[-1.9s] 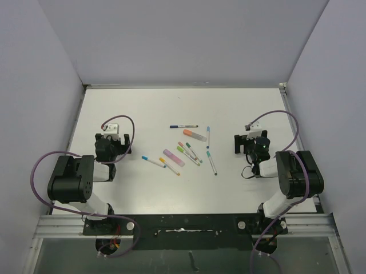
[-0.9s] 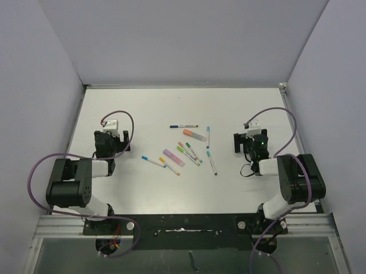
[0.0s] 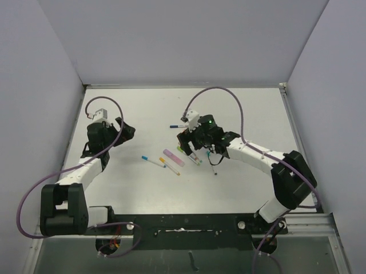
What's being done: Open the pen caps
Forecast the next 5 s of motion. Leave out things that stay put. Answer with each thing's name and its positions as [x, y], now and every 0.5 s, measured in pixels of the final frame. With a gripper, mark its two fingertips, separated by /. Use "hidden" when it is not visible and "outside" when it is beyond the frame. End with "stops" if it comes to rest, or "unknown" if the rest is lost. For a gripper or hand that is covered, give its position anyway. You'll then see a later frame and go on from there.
white pen body with blue end: [155, 162] [155, 162] [155, 162] [155, 162] [154, 163] [156, 157] [159, 145] [160, 139] stops
blue pen cap: [145, 158] hidden hidden hidden [143, 159] [146, 152] [150, 138] hidden hidden hidden hidden
robot's left gripper: [119, 135]/[134, 129] [115, 140]/[131, 132] [113, 143]/[129, 135] [112, 144]/[128, 135] [111, 144]/[127, 135] [112, 142]/[126, 133] [134, 134]/[141, 125] [149, 131]/[154, 124] [155, 129]/[157, 126] [157, 128]/[157, 127] [158, 127]/[159, 126]
robot's right gripper: [181, 148]/[194, 136] [149, 165]/[154, 155] [148, 166]/[151, 160] [148, 165]/[151, 160] [150, 165]/[152, 159] [151, 162]/[152, 161] [159, 134]/[161, 132] [158, 139]/[159, 137] [158, 138]/[159, 136] [156, 142]/[163, 135] [157, 141]/[161, 138]

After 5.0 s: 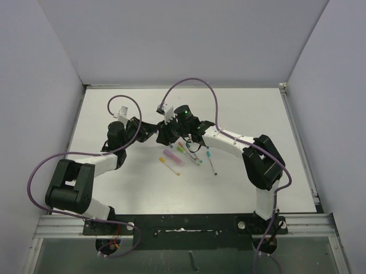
white pen body with blue end: [161, 138] [162, 139] [189, 132] [214, 127] [224, 127] [224, 127] [222, 126] stops
blue pen cap: hidden hidden hidden hidden [142, 130] [146, 126] [157, 116] [168, 106] [175, 97] [179, 92] [179, 91]
robot's left gripper: [159, 127]/[159, 126] [159, 127]/[160, 126] [139, 111]/[140, 110] [144, 125]/[145, 124] [143, 125]/[144, 124] [142, 129]/[144, 127] [139, 130]/[144, 125] [133, 126]/[144, 115] [135, 127]/[144, 116] stops
robot's right gripper: [157, 141]/[160, 138] [158, 139]/[159, 138] [178, 145]/[180, 144] [211, 124]/[213, 124] [220, 127]/[223, 126] [220, 129]/[223, 129] [217, 123]/[222, 123] [213, 122]/[223, 121] [196, 106]/[209, 103] [189, 106]/[202, 102] [187, 104]/[200, 100]

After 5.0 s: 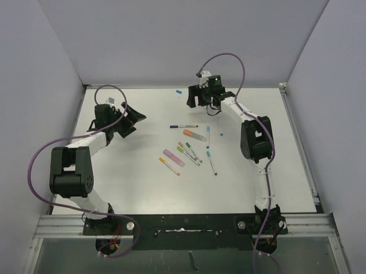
robot's left gripper: [135, 128]/[145, 117] [140, 127]/[147, 117] [143, 120]/[147, 111] [144, 119]/[156, 111] [145, 123]/[157, 115] [145, 123]/[157, 116] [146, 123]/[157, 116] [146, 125]/[157, 118] [146, 125]/[157, 118] [147, 127]/[158, 120] [152, 130]/[166, 124]
robot's right gripper: [187, 104]/[200, 100] [198, 121]/[214, 117] [202, 123]/[217, 120] [202, 136]/[215, 134] [202, 137]/[213, 136] [202, 133]/[212, 133] [203, 136]/[214, 135] [202, 141]/[213, 139] [204, 144]/[216, 142] [208, 142]/[212, 142] [212, 142]/[214, 142]

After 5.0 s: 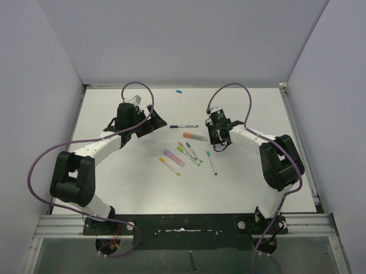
white pen body with light blue end: [212, 138] [193, 128] [183, 139] [184, 138] [184, 138] [183, 138] [183, 138] [186, 139] [191, 141] [196, 142] [223, 125]
light blue pen cap: hidden [186, 120] [175, 129] hidden hidden hidden hidden hidden hidden hidden hidden
robot's left gripper: [152, 130]/[166, 123] [167, 131]/[180, 124] [173, 126]/[183, 121] [176, 126]/[179, 125] [176, 127]/[178, 125] [174, 127]/[176, 125] [176, 126]/[177, 125] [179, 127]/[180, 126] [175, 123]/[176, 122] [152, 109]/[153, 108] [146, 124]/[148, 123]
robot's right gripper: [212, 142]/[214, 141] [193, 134]/[195, 133] [181, 141]/[183, 139] [180, 139]/[182, 137] [180, 138]/[182, 137] [180, 140]/[182, 138] [178, 141]/[186, 136] [178, 138]/[182, 135] [177, 135]/[179, 133] [191, 141]/[193, 140] [221, 123]/[223, 122]

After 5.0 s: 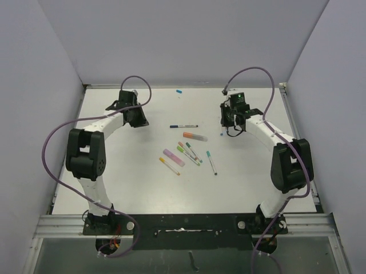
translucent orange highlighter body: [197, 137] [197, 137] [197, 137] [197, 137] [197, 137] [197, 137] [197, 137] [197, 138] [194, 137] [187, 134] [184, 136]
orange highlighter cap: [188, 135] [188, 135] [188, 135] [188, 135] [188, 135] [188, 135] [188, 135] [188, 135] [186, 132] [179, 127] [175, 129]
robot's left gripper: [146, 124]/[147, 124] [143, 130]/[144, 129] [137, 131]/[146, 128] [137, 120]/[152, 113] [142, 122]/[155, 114] [143, 122]/[156, 115] [144, 124]/[157, 117] [145, 124]/[157, 117] [152, 123]/[164, 116] [164, 123]/[175, 117] [170, 127]/[181, 120]
robot's right gripper: [222, 123]/[224, 123] [227, 131]/[229, 130] [227, 128]/[230, 128] [224, 126]/[231, 126] [206, 121]/[216, 116] [189, 137]/[198, 129] [189, 142]/[197, 134] [192, 140]/[195, 137] [191, 141]/[193, 139] [181, 135]/[183, 133] [177, 134]/[179, 133]

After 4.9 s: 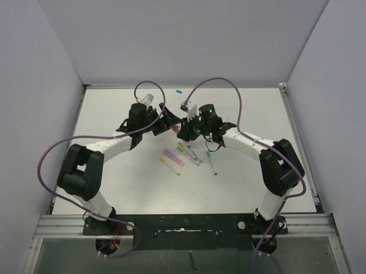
translucent orange highlighter body: [184, 136] [183, 135] [183, 134] [183, 134] [183, 134] [186, 142] [197, 136] [203, 131] stops
orange highlighter cap: [175, 129] [175, 127] hidden hidden hidden [154, 115] [153, 118] [152, 126] [152, 131] stops
robot's left gripper: [170, 127]/[181, 120] [173, 127]/[182, 121] [176, 125]/[179, 123] [179, 125]/[181, 123] [180, 124]/[182, 123] [169, 121]/[171, 119] [153, 115]/[155, 113] [152, 131]/[155, 130] [152, 132]/[156, 131] [150, 135]/[156, 133] [145, 135]/[157, 129]
robot's right gripper: [178, 136]/[180, 134] [176, 131]/[179, 129] [175, 132]/[177, 130] [173, 135]/[179, 130] [175, 134]/[177, 132] [177, 140]/[179, 138] [190, 139]/[192, 138] [203, 126]/[206, 125] [206, 129]/[208, 128] [206, 129]/[210, 128] [200, 126]/[211, 121]

